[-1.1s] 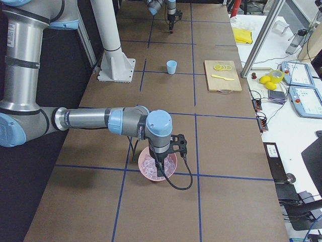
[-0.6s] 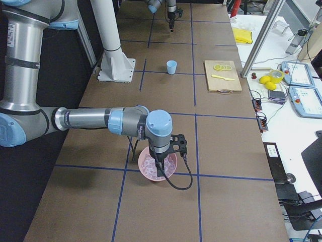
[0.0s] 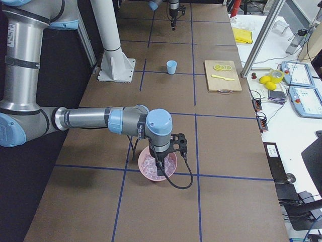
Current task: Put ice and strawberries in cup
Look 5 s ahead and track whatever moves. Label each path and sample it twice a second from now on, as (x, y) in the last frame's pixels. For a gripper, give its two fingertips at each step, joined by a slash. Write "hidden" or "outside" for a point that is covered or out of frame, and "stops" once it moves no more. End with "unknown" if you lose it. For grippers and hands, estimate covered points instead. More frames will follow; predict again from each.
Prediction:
red strawberry: (174, 29) (173, 41) (173, 53) (173, 61) (173, 65) stops
right gripper: (174, 30)/(174, 29) (173, 42)/(173, 40) (173, 54)/(173, 52) (173, 62)/(173, 60) (173, 64)/(173, 62) (173, 60)/(173, 58) (177, 43)/(177, 41) (183, 21)/(183, 19) outside outside outside

